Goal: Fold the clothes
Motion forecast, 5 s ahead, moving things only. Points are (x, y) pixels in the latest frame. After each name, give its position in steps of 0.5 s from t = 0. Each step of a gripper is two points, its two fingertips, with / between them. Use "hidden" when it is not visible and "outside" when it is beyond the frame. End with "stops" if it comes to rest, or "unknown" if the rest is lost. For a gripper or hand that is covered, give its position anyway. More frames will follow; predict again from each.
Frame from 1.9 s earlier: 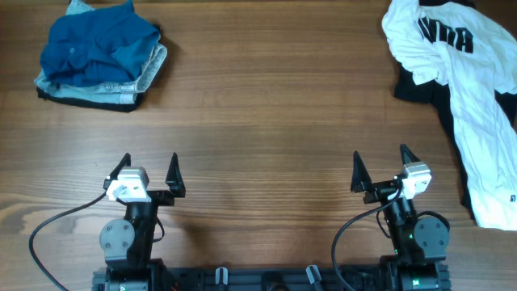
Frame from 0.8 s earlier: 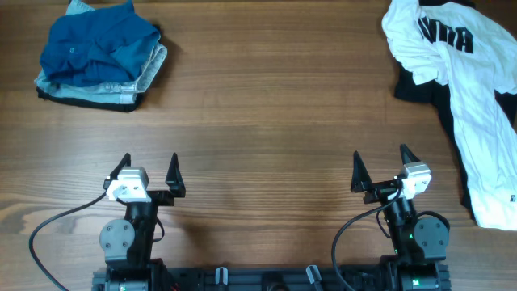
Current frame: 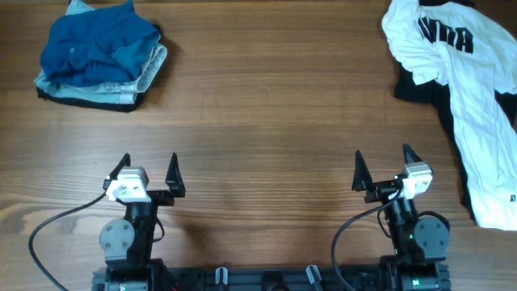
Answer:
robot's left gripper: (130, 154)/(173, 154) (130, 154)/(173, 154) (127, 153)/(171, 153) (99, 110)/(149, 104) (131, 103)/(172, 97) (144, 93)/(183, 88) (145, 96)/(184, 91) (145, 96)/(184, 91) (145, 97)/(184, 92) (146, 99)/(184, 93) (147, 101)/(185, 96)
robot's right gripper: (359, 151)/(402, 145) (360, 150)/(404, 144) (361, 145)/(406, 137) (354, 70)/(399, 59) (380, 27)/(420, 30) (404, 60)/(429, 65) (402, 68)/(418, 72) (408, 64)/(424, 69) (411, 67)/(425, 70) (411, 69)/(424, 72) (412, 74)/(419, 76)

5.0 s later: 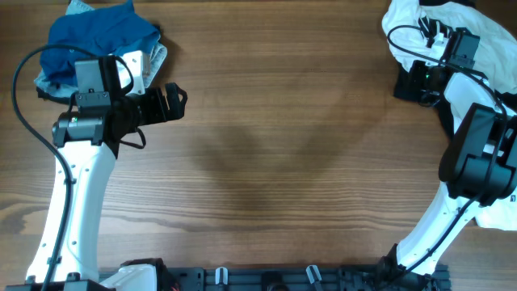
white Puma T-shirt: (471, 95) (471, 95) (477, 94) (432, 106) (387, 117) (342, 129) (342, 129) (342, 129) (353, 128) (379, 124) (397, 121)
black garment: (462, 95) (462, 95) (462, 95) (444, 94) (426, 92) (408, 91) (408, 91) (408, 91) (421, 87) (447, 81) (464, 78)
robot's left gripper: (147, 101)/(185, 96) (147, 101)/(185, 96) (145, 90)/(183, 85) (97, 92)/(135, 79) (56, 108)/(92, 87) (151, 105)/(188, 100) (195, 133)/(229, 134) (196, 135)/(229, 136) (195, 134)/(228, 136) (198, 135)/(230, 137) (263, 124)/(289, 144)
robot's right gripper: (412, 74)/(419, 76) (416, 73)/(416, 73) (430, 43)/(431, 43) (287, 72)/(287, 72) (193, 153)/(206, 138) (363, 56)/(401, 66) (446, 84)/(475, 110) (445, 109)/(459, 122) (497, 84)/(498, 85) (496, 28)/outside (469, 34)/(500, 62)

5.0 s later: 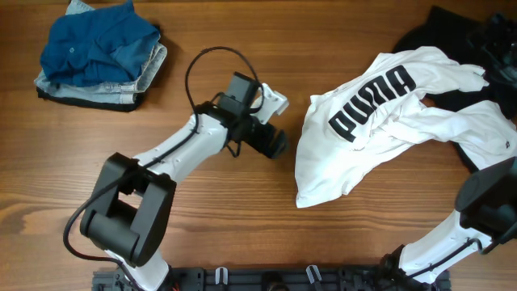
white Puma T-shirt: (397, 121) (397, 121) (397, 121) (397, 121) (397, 121) (397, 121) (376, 109) (284, 117) (270, 124) (262, 128) (261, 127)
black garment: (464, 78) (464, 78) (464, 78) (464, 78) (464, 78) (464, 78) (456, 79) (436, 86) stops
robot's left gripper: (263, 124)/(289, 144) (288, 117)/(313, 138) (300, 132)/(316, 146) (302, 131)/(317, 140) (306, 128)/(316, 134) (317, 132)/(317, 132) (244, 83)/(244, 84) (177, 108)/(177, 108) (132, 146)/(132, 146) (123, 154)/(159, 138) (128, 141)/(166, 124)
robot's right gripper: (469, 34)/(500, 62) (460, 33)/(491, 60) (459, 34)/(491, 60) (458, 36)/(490, 63) (458, 37)/(490, 63) (457, 38)/(489, 64) (443, 37)/(473, 57) (376, 47)/(411, 59) (347, 70)/(381, 78) (308, 78)/(334, 80) (311, 88)/(325, 89)

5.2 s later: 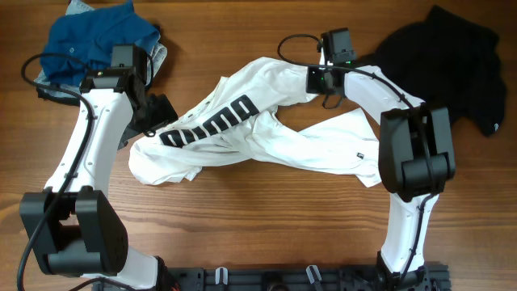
white Puma T-shirt: (261, 127) (267, 110) (272, 96) (274, 95) (274, 95) (274, 95) (260, 98) (254, 99) (255, 96) (257, 87) (261, 84)
robot's left gripper: (129, 139)/(166, 121) (130, 134)/(167, 116) (145, 135)/(181, 117) (170, 169)/(203, 156) (181, 153)/(202, 146) (195, 157)/(195, 157) (150, 125)/(150, 125) (149, 125)/(149, 125) (152, 129)/(152, 129) stops
robot's right gripper: (314, 82)/(315, 82) outside outside/(335, 2) (323, 53)/(362, 60) (315, 70)/(352, 77) (317, 90)/(355, 97) (318, 133)/(351, 130) (311, 165)/(340, 162) (318, 168)/(343, 169) (340, 148)/(341, 148) (366, 82)/(366, 82)

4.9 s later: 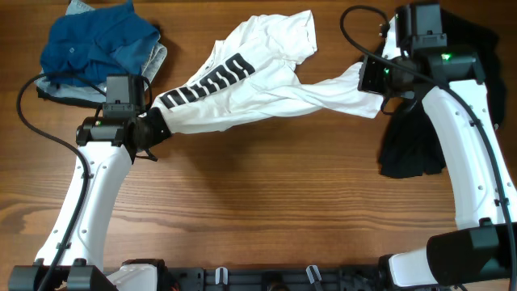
white Puma T-shirt: (260, 82) (267, 96) (271, 86) (267, 84) (263, 81) (263, 81) (263, 81) (263, 81) (263, 81) (265, 78) (265, 69)
robot's left gripper: (152, 131)/(153, 131) (152, 131)/(152, 131) (152, 131)/(152, 131) (155, 128)/(155, 128) (163, 121)/(163, 121) (163, 121)/(163, 121) (163, 124)/(163, 124) (163, 124)/(163, 124) (163, 124)/(163, 124) (160, 118)/(160, 118) (99, 19)/(99, 19)
robot's right gripper: (366, 80)/(366, 80) (364, 98)/(364, 98) (356, 40)/(357, 40) (351, 62)/(383, 72) (332, 102)/(356, 106) (330, 107)/(351, 112) (333, 115)/(349, 119) (333, 110)/(351, 114) (338, 111)/(345, 111) (352, 99)/(352, 99) (466, 12)/(466, 12)

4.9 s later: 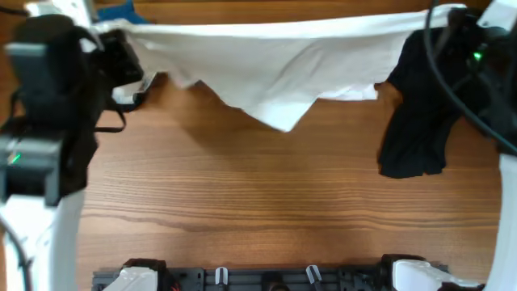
white Puma T-shirt: (273, 61) (234, 99) (242, 188) (245, 145) (251, 117) (256, 119) (255, 135) (256, 138) stops
robot's left gripper: (117, 33)/(117, 33) (7, 35)/(7, 35) outside (114, 19)/(114, 19) (168, 9)/(168, 9) (173, 35)/(173, 35) (168, 79)/(168, 79) (172, 120)/(175, 120) (161, 114)/(187, 109) (185, 64)/(212, 64) (182, 65)/(200, 66)
robot's right gripper: (454, 11)/(455, 11) (507, 39)/(507, 39) outside (437, 26)/(437, 26) (392, 9)/(392, 9) (381, 39)/(381, 39) (394, 63)/(395, 63) (384, 95)/(384, 95) (370, 98)/(395, 107) (370, 94)/(395, 103) (370, 93)/(395, 102)

